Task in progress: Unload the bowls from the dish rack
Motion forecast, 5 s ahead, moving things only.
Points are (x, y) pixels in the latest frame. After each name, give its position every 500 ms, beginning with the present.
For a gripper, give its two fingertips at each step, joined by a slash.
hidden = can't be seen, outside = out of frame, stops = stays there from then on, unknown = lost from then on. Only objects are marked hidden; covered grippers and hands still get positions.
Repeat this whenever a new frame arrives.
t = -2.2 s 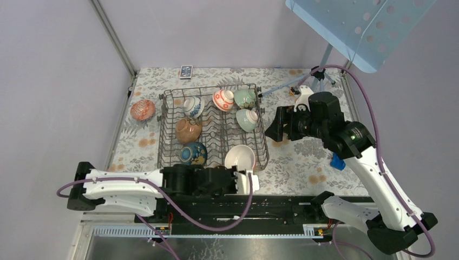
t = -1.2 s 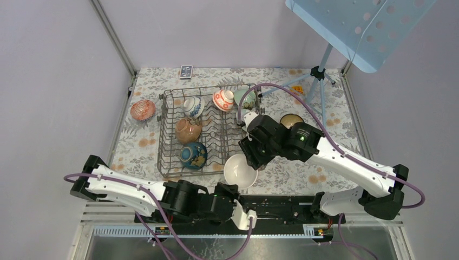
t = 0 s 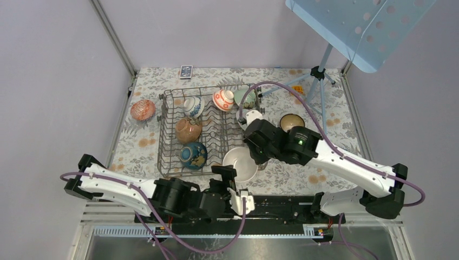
white bowl: (240, 164) (252, 152) (248, 149) (244, 145) (241, 144) (239, 145) (230, 136) (193, 110) (140, 97) (136, 115) (136, 129)
robot's left gripper: (233, 167)/(238, 192) (208, 130)/(233, 139) (218, 133)/(238, 126) (218, 140)/(232, 135) (221, 143)/(232, 140) (227, 144)/(230, 144) (226, 146)/(226, 146) (181, 112)/(181, 112) (138, 108)/(138, 108) (128, 127)/(128, 127) (134, 144)/(134, 144)
robot's right gripper: (252, 155)/(253, 154) (271, 146)/(272, 146) (264, 142)/(266, 142) (259, 141)/(260, 141) (254, 141)/(255, 141) (253, 142)/(255, 142) (241, 144)/(257, 142) (257, 149)/(274, 145) (255, 163)/(270, 158) stops

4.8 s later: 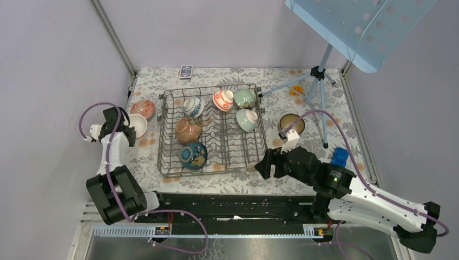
white bowl: (136, 126) (137, 132) stops
robot's left gripper: (132, 139)/(132, 139) (133, 145)/(133, 145) (137, 148)/(137, 148) (137, 149)/(137, 145) (138, 146)/(138, 142) (133, 149)/(135, 133) (167, 102)/(184, 88) (214, 115)/(230, 111) (230, 116)/(241, 109) (232, 122)/(241, 115) (236, 122)/(242, 117)
robot's right gripper: (255, 166)/(270, 161) (255, 166)/(269, 161) (255, 167)/(269, 163) (256, 166)/(270, 162) (257, 166)/(272, 163) (260, 165)/(276, 162) (261, 149)/(280, 145) (253, 121)/(271, 120) (252, 109)/(260, 111) (249, 108)/(256, 110) (248, 110)/(255, 112)

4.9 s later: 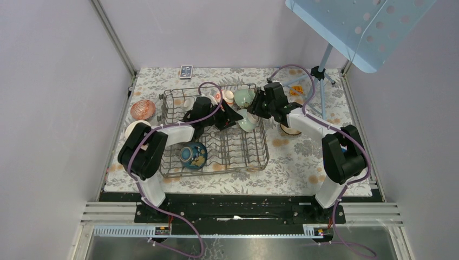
robot's left gripper: (236, 122)/(242, 117) (239, 120)/(244, 116) (242, 119)/(246, 116) (246, 120)/(249, 117) (247, 119)/(249, 117) (248, 117)/(249, 116) (250, 114)/(250, 114) (251, 115)/(251, 115) (251, 114)/(251, 114) (248, 111)/(248, 111) (241, 131)/(241, 131)
robot's right gripper: (248, 110)/(255, 112) (249, 110)/(255, 112) (250, 109)/(255, 111) (251, 110)/(256, 112) (252, 111)/(256, 113) (252, 109)/(257, 112) (251, 108)/(258, 112) (250, 101)/(262, 107) (255, 87)/(267, 94) (257, 94)/(269, 99) (271, 108)/(284, 108)

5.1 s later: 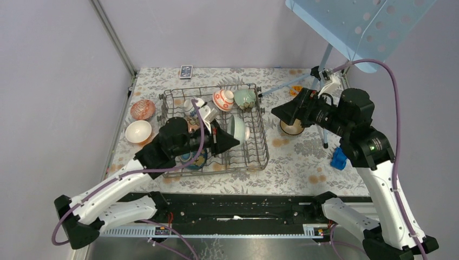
plain pale green bowl: (239, 130) (236, 142) (235, 149) (236, 155) (237, 161) (237, 167) (237, 165) (250, 155) (262, 146) stops
robot's left gripper: (239, 140)/(239, 140) (238, 160)/(238, 160) (237, 167)/(237, 167) (230, 176)/(230, 176) (232, 178)/(232, 178) (232, 179)/(232, 179) (234, 168)/(232, 182) (224, 151)/(237, 173) (219, 134)/(240, 134) (237, 144)/(255, 141) (242, 145)/(248, 144)
robot's right gripper: (273, 109)/(286, 109) (252, 125)/(269, 121) (250, 132)/(266, 125) (241, 148)/(254, 138) (242, 155)/(251, 147) (243, 157)/(248, 153) (247, 155)/(247, 155) (263, 138)/(263, 138) (277, 143)/(277, 143) stops

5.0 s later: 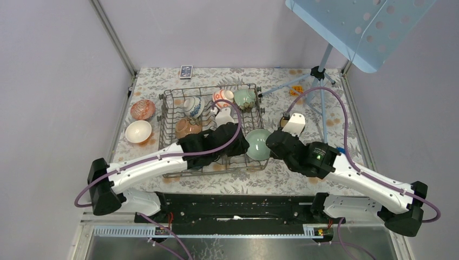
plain pale green bowl: (259, 144) (256, 146) (255, 146) (259, 149) (288, 138) (323, 130) (343, 118) (343, 109) (338, 114) (336, 117) (337, 117)
robot's left gripper: (243, 145)/(248, 144) (244, 146)/(244, 146) (243, 147)/(243, 147) (240, 147)/(248, 146) (223, 143)/(243, 140) (220, 145)/(239, 142) (221, 151)/(240, 148) (222, 155)/(241, 151) stops
robot's right gripper: (273, 144)/(273, 144) (268, 144)/(273, 145) (266, 144)/(274, 144) (270, 145)/(270, 145) (303, 139)/(303, 139) (335, 140)/(335, 140) (353, 131)/(353, 131) (351, 121)/(351, 121) (345, 126)/(345, 126) (343, 127)/(345, 129) (341, 122)/(349, 135)

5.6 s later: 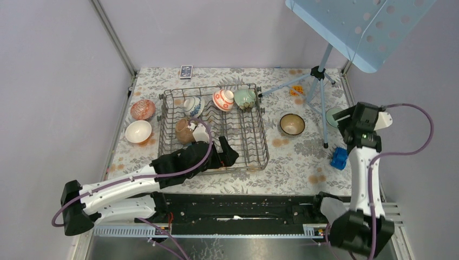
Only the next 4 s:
robot's left gripper: (219, 156)/(237, 154) (211, 149)/(231, 148) (205, 129)/(224, 124) (223, 107)/(238, 99) (231, 106)/(243, 97) (233, 106)/(243, 97) (235, 106)/(244, 98) (238, 103)/(245, 97) (239, 103)/(243, 99)
robot's right gripper: (337, 116)/(346, 133) (292, 134)/(304, 140) (254, 126)/(268, 126) (253, 93)/(269, 97) (254, 89)/(267, 93) (250, 90)/(263, 94) (250, 91)/(261, 95) stops

